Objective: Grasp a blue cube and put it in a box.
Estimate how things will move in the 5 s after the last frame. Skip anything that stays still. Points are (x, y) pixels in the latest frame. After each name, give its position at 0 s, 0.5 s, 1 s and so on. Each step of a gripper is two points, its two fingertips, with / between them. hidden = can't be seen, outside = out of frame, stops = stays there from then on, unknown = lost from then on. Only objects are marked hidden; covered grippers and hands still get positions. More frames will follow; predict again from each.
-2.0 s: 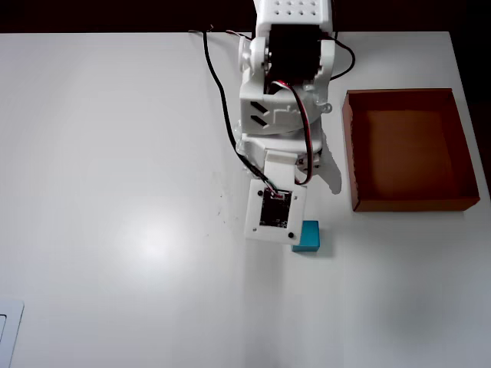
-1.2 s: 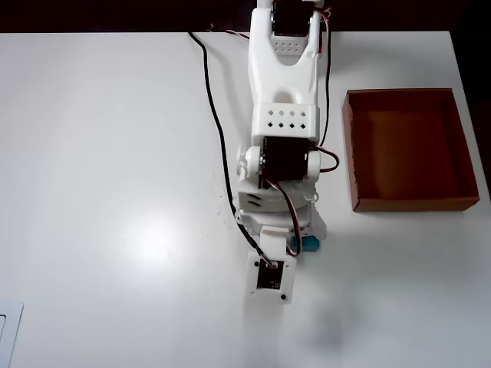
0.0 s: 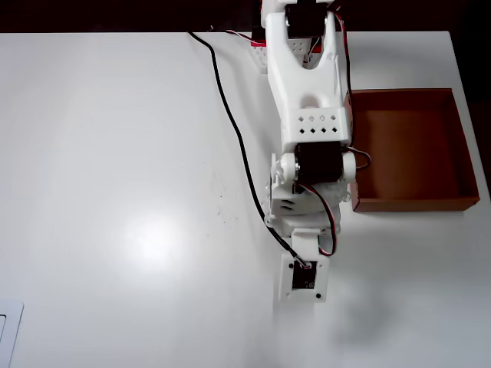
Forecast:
blue cube: hidden (305, 236) hidden hidden hidden (393, 152) (399, 146) (405, 141) (404, 143) stops
white robot gripper: (288, 236)/(338, 234) (288, 237)/(335, 237) (290, 237)/(324, 238) (289, 237)/(318, 238) (305, 216)/(341, 215) (371, 159)/(410, 153) (380, 152)/(415, 146) (389, 145)/(419, 139) (389, 148)/(419, 142) (388, 150)/(422, 143) (389, 135)/(428, 126)

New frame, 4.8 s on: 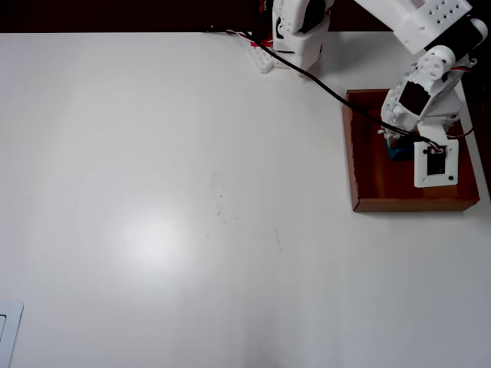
white robot gripper: (391, 146)/(430, 137) (384, 118)/(426, 109) (358, 108)/(398, 96) (343, 108)/(381, 92) (348, 117)/(384, 100) (349, 118)/(386, 101) (350, 112)/(386, 95) (359, 112)/(394, 93) (362, 113)/(394, 96) (362, 111)/(391, 96) (359, 109)/(388, 93)

